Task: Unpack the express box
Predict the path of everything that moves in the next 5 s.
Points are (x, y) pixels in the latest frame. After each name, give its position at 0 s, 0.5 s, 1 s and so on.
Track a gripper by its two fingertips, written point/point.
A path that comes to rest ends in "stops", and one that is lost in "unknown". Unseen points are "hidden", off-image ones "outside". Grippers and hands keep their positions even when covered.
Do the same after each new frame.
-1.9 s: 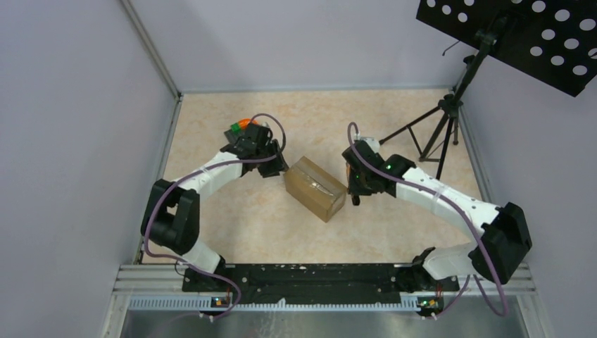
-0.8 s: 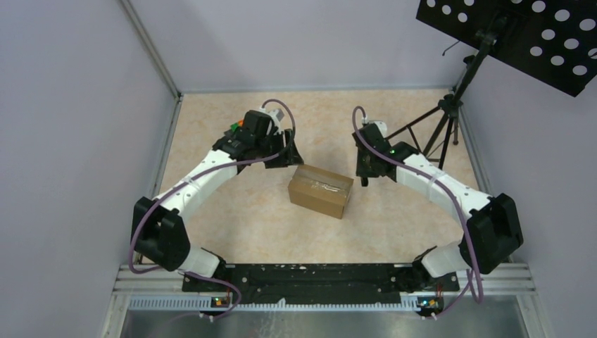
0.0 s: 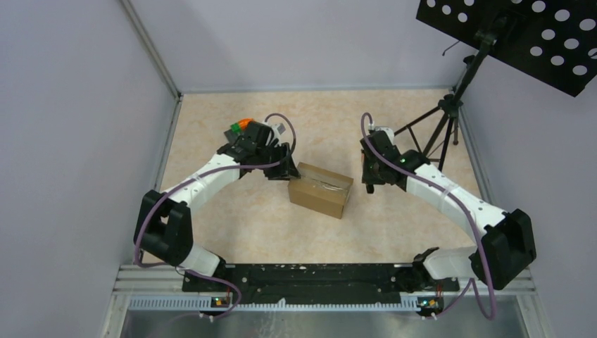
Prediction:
brown cardboard box: (321, 190) (314, 181) (309, 176) (304, 173) (302, 171) (293, 173) (288, 175) (296, 175) (297, 175) stops
orange utility knife: (367, 173) (365, 175) (364, 175) (358, 173) (351, 173) (337, 173) (327, 171) (337, 166) (342, 166) (345, 166) (348, 164)
robot's left gripper: (291, 177)/(299, 176) (283, 175)/(288, 172) (279, 175)/(281, 172) (272, 176)/(274, 174) (269, 177)/(271, 175) (262, 196)/(265, 194) (270, 195)/(273, 193) (288, 202)/(291, 200) (274, 187)/(278, 185) (262, 152)/(267, 149) (288, 160)/(292, 157)
robot's right gripper: (366, 177)/(369, 177) (365, 183)/(369, 183) (363, 181)/(366, 182) (358, 180)/(362, 180) (349, 178)/(352, 178) (334, 184)/(337, 184) (325, 178)/(328, 177) (337, 173)/(340, 172) (344, 173)/(347, 172) (347, 173)/(350, 172) (352, 166)/(356, 165)

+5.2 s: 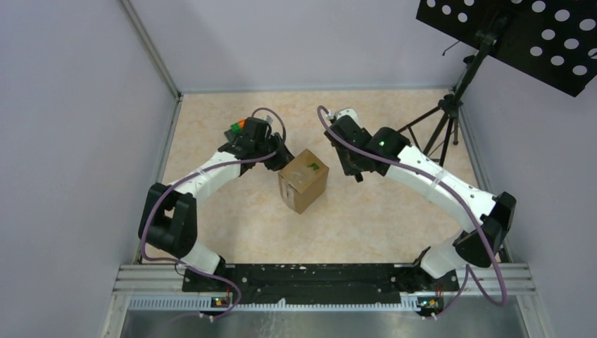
brown cardboard box: (303, 180) (304, 181) (305, 182) (305, 182) (305, 182) (306, 184) (313, 190) stops
orange utility knife: (348, 162) (341, 164) (335, 168) (329, 180) (318, 183) (316, 184) (321, 191) (324, 198) (321, 198) (320, 200) (335, 206)
robot's left gripper: (294, 164)/(298, 162) (299, 166)/(303, 163) (281, 146)/(292, 141) (282, 126)/(293, 127) (280, 154)/(291, 152) (288, 171)/(298, 166) (296, 179)/(303, 173) (294, 169)/(305, 164) (293, 170)/(305, 167) (291, 167)/(303, 165) (299, 140)/(304, 146)
robot's right gripper: (350, 165)/(354, 164) (344, 162)/(348, 160) (338, 177)/(341, 174) (339, 192)/(342, 189) (321, 190)/(324, 187) (321, 193)/(324, 190) (327, 199)/(330, 196) (327, 207)/(330, 203) (326, 205)/(329, 202) (326, 206)/(328, 203) (349, 219)/(352, 215)

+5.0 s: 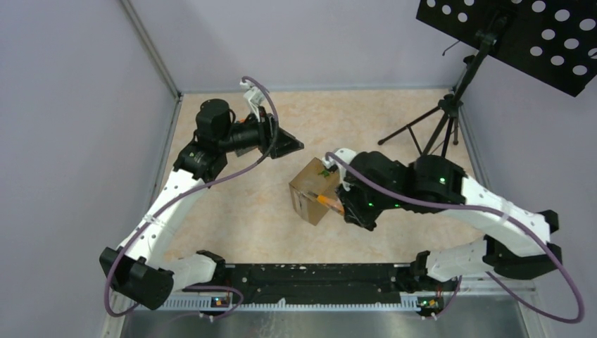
orange utility knife: (335, 205) (333, 217) (331, 224) (332, 228) (332, 229) (328, 225) (326, 221) (324, 217) (323, 215) (325, 208) (327, 201)
robot's left gripper: (297, 138)/(304, 144) (318, 178)/(313, 189) (329, 206)/(323, 214) (329, 227)/(325, 232) (328, 231)/(328, 231) (322, 225)/(322, 225) (320, 221)/(320, 221) (319, 215)/(319, 215) (316, 215)/(316, 215) (317, 211)/(314, 214) (306, 155)/(312, 161)
robot's right gripper: (347, 217)/(350, 214) (350, 228)/(352, 225) (346, 233)/(347, 230) (344, 237)/(346, 233) (344, 237)/(346, 234) (340, 228)/(345, 220) (339, 225)/(350, 210) (333, 226)/(344, 211) (331, 222)/(337, 214) (331, 219)/(333, 216) (339, 204)/(342, 201)

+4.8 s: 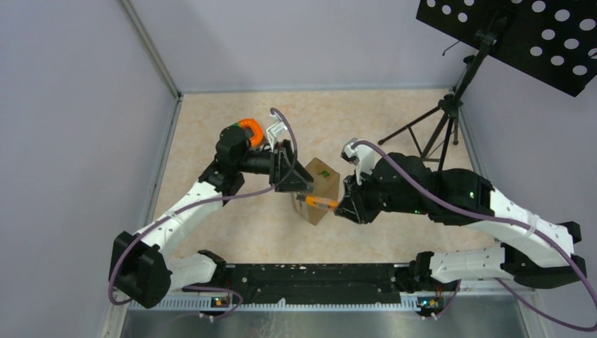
orange utility knife: (327, 204) (326, 198) (323, 193) (322, 195) (321, 196) (320, 197) (318, 198) stops
robot's left gripper: (314, 179)/(313, 188) (295, 149)/(309, 149) (302, 169)/(317, 169) (309, 178)/(322, 176) stops
robot's right gripper: (337, 209)/(339, 206) (332, 200)/(335, 197) (328, 197)/(330, 194) (325, 198)/(328, 194) (325, 201)/(328, 197) (324, 201)/(327, 197) (322, 200)/(325, 197) stops

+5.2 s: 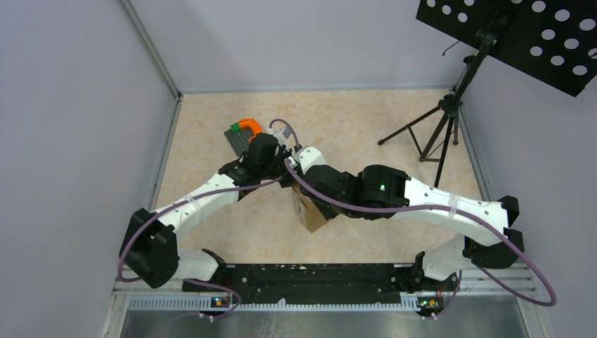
orange utility knife: (314, 200) (314, 200) (313, 202) (316, 203) (320, 204) (320, 205) (322, 203) (324, 200) (328, 200) (332, 204) (332, 206)
robot's left gripper: (306, 181)/(320, 176) (306, 181)/(320, 176) (303, 180)/(317, 175) (305, 175)/(319, 172) (310, 172)/(324, 172) (303, 165)/(320, 166) (320, 161)/(334, 162) (333, 179)/(342, 178) (334, 180)/(340, 183) stops
robot's right gripper: (319, 202)/(322, 199) (319, 203)/(322, 200) (318, 206)/(321, 203) (323, 207)/(326, 204) (328, 207)/(330, 204) (325, 210)/(328, 207) (326, 208)/(329, 205) (328, 205)/(331, 202) (332, 205)/(335, 202) (336, 206)/(339, 203) (336, 211)/(339, 208)

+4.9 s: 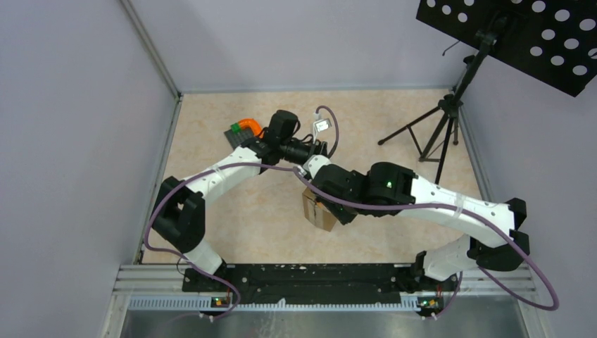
brown cardboard box: (326, 197) (326, 197) (326, 197) (326, 197) (326, 197) (326, 197) (321, 194) (312, 189) (312, 187) (312, 187) (306, 188)
orange utility knife: (331, 206) (335, 204) (337, 204) (339, 205) (342, 207) (342, 207) (343, 197) (351, 186) (355, 184) (355, 178) (354, 178)
robot's left gripper: (334, 181)/(340, 184) (334, 181)/(340, 184) (334, 181)/(340, 184) (334, 181)/(340, 184) (335, 181)/(340, 184) (335, 181)/(340, 184) (333, 179)/(339, 181) (315, 167)/(324, 169) (304, 160)/(311, 161) (304, 174)/(305, 174) (285, 169)/(285, 169)
robot's right gripper: (337, 211)/(339, 208) (339, 207)/(341, 204) (340, 207)/(343, 204) (343, 208)/(345, 205) (348, 210)/(351, 207) (349, 212)/(351, 208) (343, 200)/(346, 197) (365, 181)/(369, 179) (363, 186)/(367, 184) (354, 179)/(358, 178) (353, 181)/(356, 180)

